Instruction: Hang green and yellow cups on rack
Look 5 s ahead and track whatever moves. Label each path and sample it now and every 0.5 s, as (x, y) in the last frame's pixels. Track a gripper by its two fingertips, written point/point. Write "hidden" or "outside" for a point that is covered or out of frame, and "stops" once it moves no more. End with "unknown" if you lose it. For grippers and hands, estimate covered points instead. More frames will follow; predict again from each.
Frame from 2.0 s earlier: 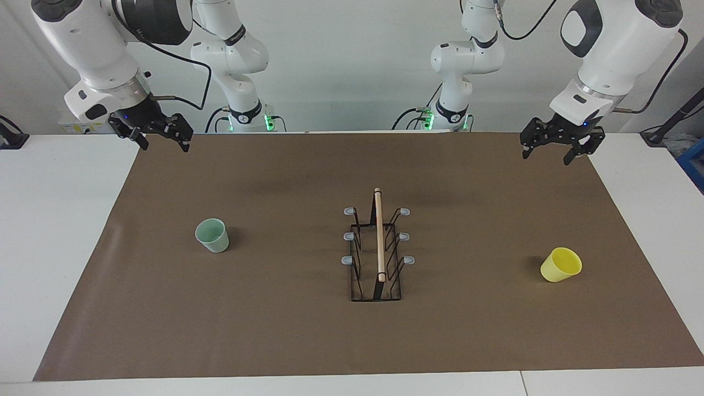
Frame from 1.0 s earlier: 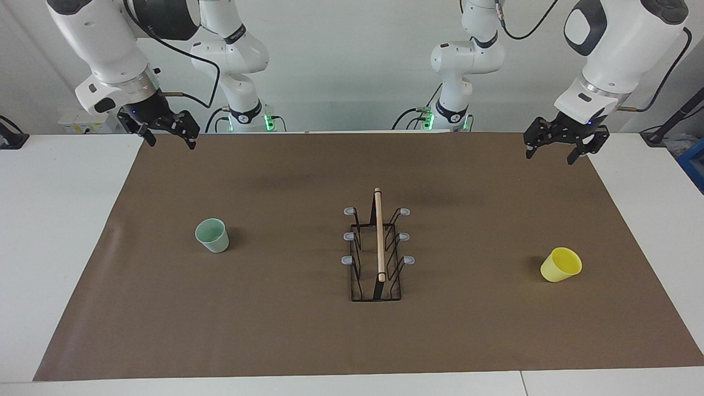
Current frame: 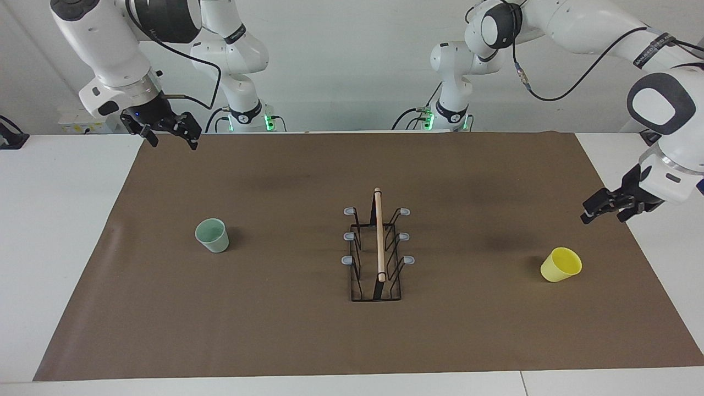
robot's left gripper: (587, 219)/(621, 218) (599, 260)/(622, 248) (613, 278)/(626, 260) (605, 286)/(605, 260) (588, 279)/(575, 251) (584, 268)/(562, 243) (575, 272)/(548, 250) (572, 280)/(543, 259) (575, 282)/(545, 261) (566, 290)/(538, 270) (569, 285)/(546, 269)
robot's right gripper: (157, 144)/(194, 147) (160, 145)/(197, 147) (160, 145)/(196, 147) (159, 144)/(196, 147) (156, 143)/(193, 146) (151, 198)/(189, 202) (169, 237)/(207, 232) (214, 249)/(239, 230) (221, 248)/(231, 223) (225, 247)/(229, 220) (224, 249)/(225, 223)

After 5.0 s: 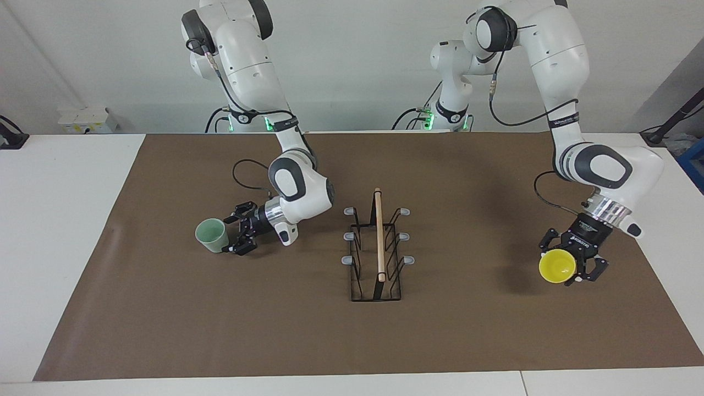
green cup: (212, 235) (212, 235) (212, 235) (211, 236) (210, 226) (202, 213) (192, 201) (217, 189) (234, 188) (265, 188) (308, 191)
yellow cup: (558, 265) (558, 244) (532, 213) (488, 218) (447, 214) (427, 208) (413, 204) (403, 217) stops
robot's left gripper: (568, 286)/(545, 270) (570, 265)/(555, 249) (537, 234)/(532, 219) (485, 234)/(496, 222) (438, 231)/(457, 223) (415, 222)/(434, 215) (408, 219)/(427, 213) (402, 217)/(425, 209) (400, 212)/(429, 204) (427, 219)/(459, 209) (467, 215)/(504, 211)
robot's right gripper: (224, 249)/(225, 223) (220, 253)/(220, 227) (213, 253)/(213, 228) (210, 251)/(210, 233) (209, 244)/(213, 226) (183, 220)/(195, 203) (183, 209)/(203, 195) (216, 192)/(237, 176) (221, 200)/(241, 182) (264, 205)/(279, 183) (309, 209)/(325, 186)

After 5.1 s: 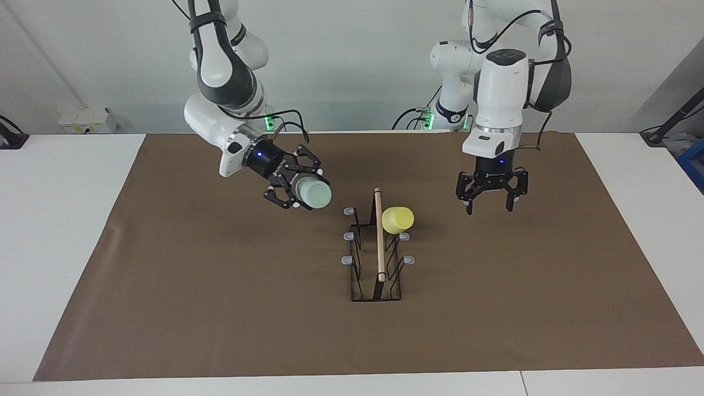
green cup: (312, 191) (320, 202) (331, 200) (346, 198) (353, 200) (352, 203) (350, 205) (351, 216) stops
robot's left gripper: (471, 213)/(508, 210) (514, 180)/(552, 185) (534, 154)/(573, 160) (537, 144)/(576, 150) (529, 143)/(568, 148) (527, 143)/(565, 148) stops
robot's right gripper: (312, 209)/(328, 186) (318, 216)/(335, 196) (328, 212)/(344, 192) (346, 209)/(361, 191) (351, 208)/(367, 190) (350, 213)/(364, 196) (350, 215)/(364, 199) (342, 218)/(362, 195) (326, 209)/(350, 189) (301, 209)/(325, 193) (257, 227)/(279, 213)

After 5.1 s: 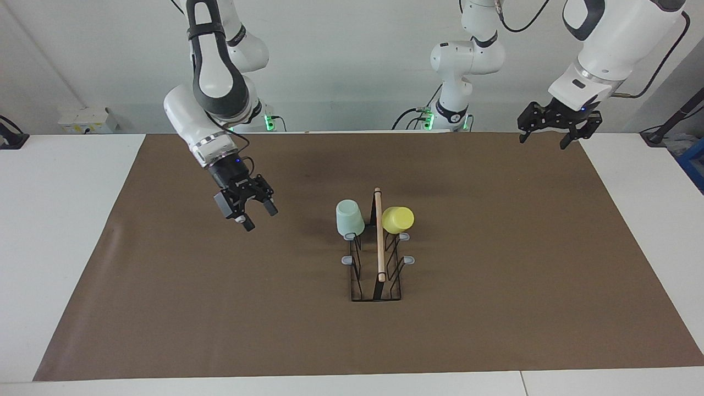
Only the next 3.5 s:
robot's right gripper: (254, 229)/(275, 215) (214, 236)/(231, 214) (196, 223)/(220, 200) (190, 195)/(227, 184) (176, 162)/(216, 163) (151, 145)/(190, 148) stops

